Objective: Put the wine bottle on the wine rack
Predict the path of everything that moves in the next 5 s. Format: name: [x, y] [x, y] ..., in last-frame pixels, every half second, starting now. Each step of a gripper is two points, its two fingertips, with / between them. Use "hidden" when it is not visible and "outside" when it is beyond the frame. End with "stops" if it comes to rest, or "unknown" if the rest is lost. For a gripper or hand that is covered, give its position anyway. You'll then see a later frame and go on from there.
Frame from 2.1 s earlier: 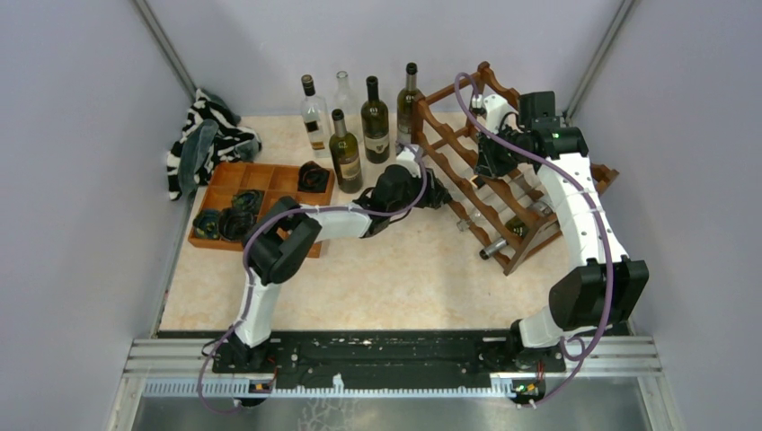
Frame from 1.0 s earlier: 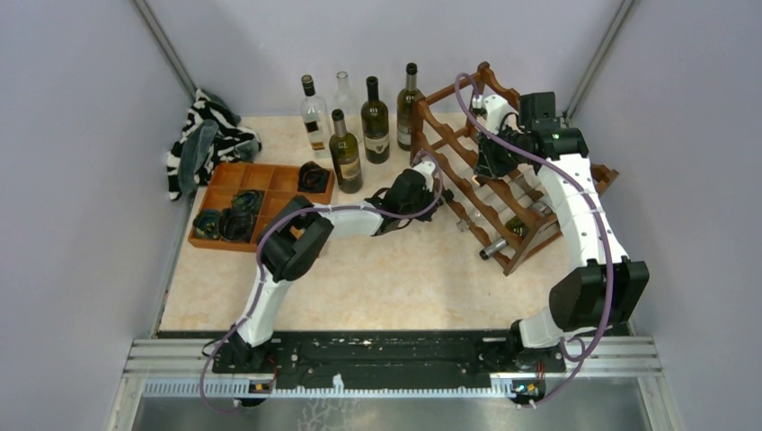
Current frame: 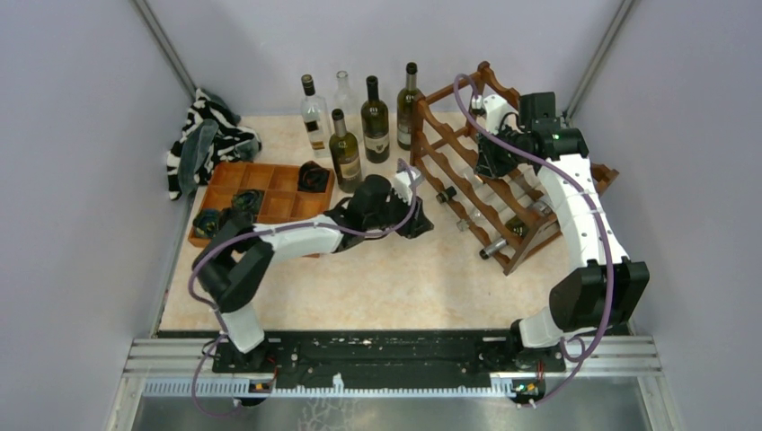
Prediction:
green wine bottle with tan label: [345, 155] [345, 155] [345, 155] [345, 155] [345, 155] [348, 165] [353, 179] [371, 233] [382, 247] [384, 240] [388, 244]
robot's left gripper: [425, 219]/[433, 226] [394, 187]/[409, 206] [341, 156]/[364, 169] [320, 127]/[351, 137] [320, 116]/[351, 122] [330, 115]/[346, 118] [341, 134]/[350, 138] [352, 192]/[357, 194] [352, 199]/[355, 200] [345, 194]/[348, 194] [344, 197]/[347, 195]
robot's right gripper: [477, 170]/[479, 168] [482, 176]/[486, 172] [472, 148]/[493, 129] [439, 176]/[449, 144] [438, 184]/[446, 153] [438, 188]/[446, 158] [438, 190]/[446, 160] [421, 220]/[423, 186] [395, 249]/[399, 220] [383, 263]/[388, 236] [382, 262]/[386, 244]

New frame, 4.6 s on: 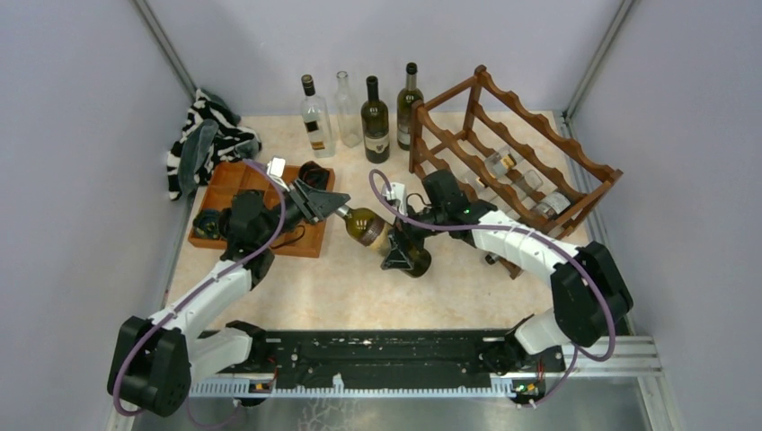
green wine bottle with tan label: [385, 238] [389, 246] [393, 255] [396, 257] [398, 259] [392, 254] stops
robot's left gripper: [344, 195]/[347, 194] [344, 197]/[347, 196] [335, 206]/[344, 205] [338, 234]/[345, 232] [343, 247]/[345, 245] [360, 266]/[362, 267] [365, 270]/[367, 273] [365, 269]/[369, 273] [365, 271]/[369, 275] stops
robot's right gripper: [381, 266]/[387, 239] [382, 264]/[387, 243] [402, 279]/[401, 255] [414, 270]/[406, 243] [420, 269]/[406, 243] [413, 259]/[396, 234] [414, 259]/[397, 234] [416, 258]/[400, 232] stops

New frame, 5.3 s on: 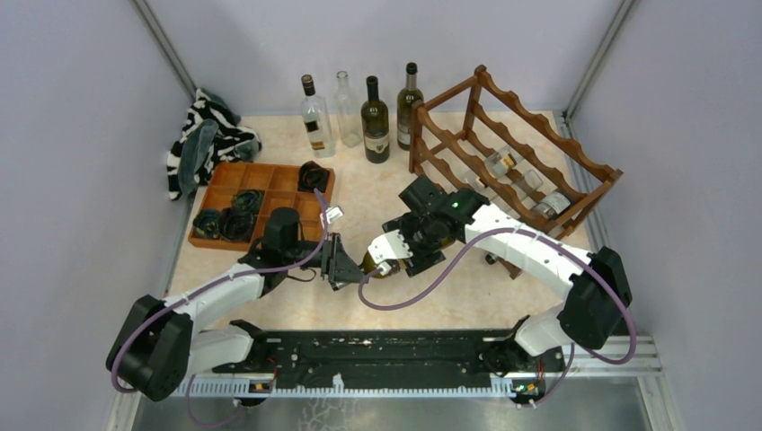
green wine bottle with tan label: [393, 254] [392, 254] [389, 254] [383, 250] [382, 234] [392, 213] [399, 201] [405, 193] [416, 181] [428, 173] [440, 164]
robot's left gripper: [367, 278]/[368, 280] [367, 278]/[368, 280] [364, 282]/[365, 283] [358, 280]/[360, 280] [358, 263]/[361, 265] [368, 236]/[373, 238] [373, 228]/[378, 229] [379, 219]/[384, 220] [391, 203]/[395, 205] [404, 193]/[409, 195] [413, 185]/[418, 187]
robot's right gripper: [419, 259]/[405, 233] [419, 259]/[405, 233] [414, 259]/[398, 224] [412, 259]/[396, 223] [416, 245]/[406, 203] [415, 225]/[414, 182] [416, 223]/[415, 179] stops

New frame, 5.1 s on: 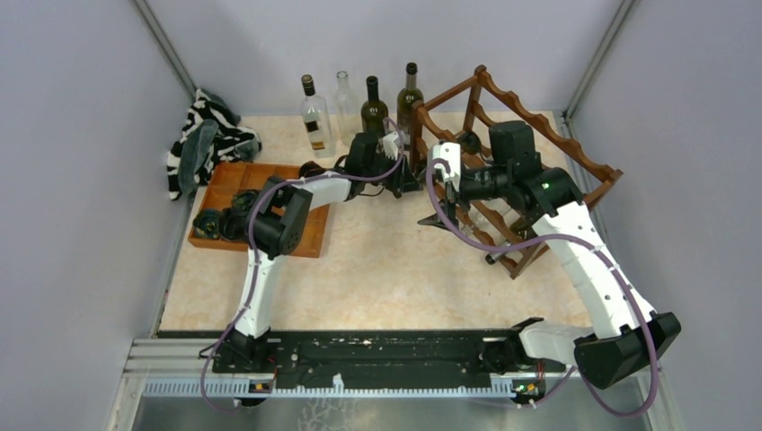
green wine bottle with tan label: [443, 162] [446, 162] [448, 162] [446, 164] [445, 164] [445, 164] [446, 165] [446, 171] [445, 184] stops
wooden wine rack: [506, 171] [506, 171] [506, 171] [506, 171] [506, 171] [506, 171] [507, 171] [510, 176] [513, 189] [514, 195] [514, 195]
robot's left gripper: [415, 184]/[420, 186] [419, 181]/[425, 182] [415, 173]/[426, 175] [394, 180]/[409, 183] [348, 199]/[370, 207] [333, 223]/[351, 230] [332, 234]/[347, 242] [338, 236]/[350, 245] [363, 257]/[372, 265] [379, 251]/[391, 251] [392, 241]/[404, 236]
robot's right gripper: [418, 219]/[420, 176] [419, 218]/[421, 176] [422, 215]/[426, 173] [427, 200]/[438, 162] [446, 163]/[472, 135] [458, 160]/[476, 145] [462, 164]/[470, 157] [469, 169]/[473, 166] [477, 194]/[480, 190] [467, 177]/[483, 157] [445, 186]/[455, 162]

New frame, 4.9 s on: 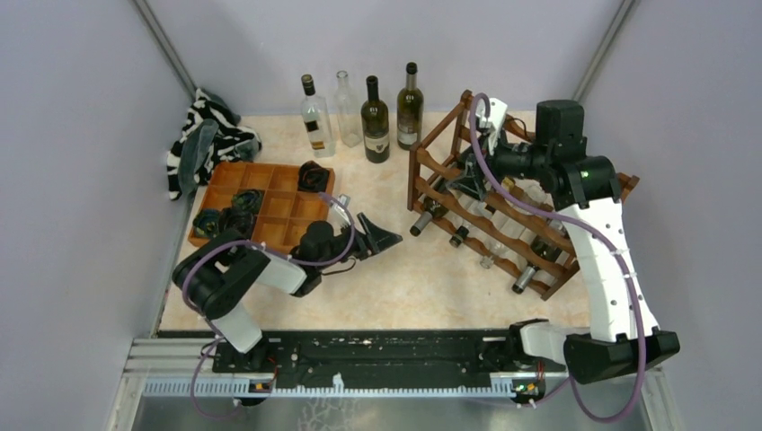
robot's left gripper: [390, 243]/[402, 238] [403, 234]/[413, 228] [416, 227]/[425, 222] [426, 225]/[432, 221] [432, 225]/[436, 222] [432, 226]/[436, 225] [431, 223]/[434, 222] [432, 217]/[434, 215] [435, 215]/[438, 212] [437, 212]/[440, 210] [440, 211]/[444, 208]
robot's right gripper: [447, 182]/[458, 158] [439, 196]/[447, 173] stops

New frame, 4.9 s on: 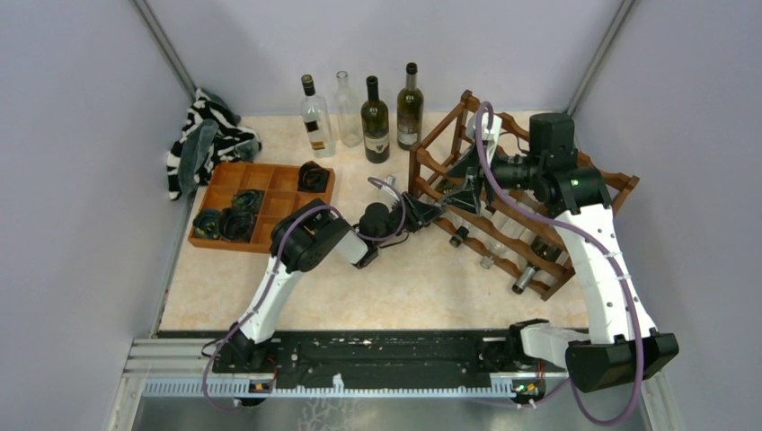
robot's left gripper: [440, 211]/[443, 208] [439, 206]/[444, 205] [438, 205]/[444, 205] [432, 202]/[443, 202] [427, 201]/[442, 202] [413, 210]/[428, 213] [405, 227]/[412, 229] [409, 238]/[415, 240] [417, 224]/[423, 226] [415, 225]/[422, 228] [398, 235]/[406, 239]

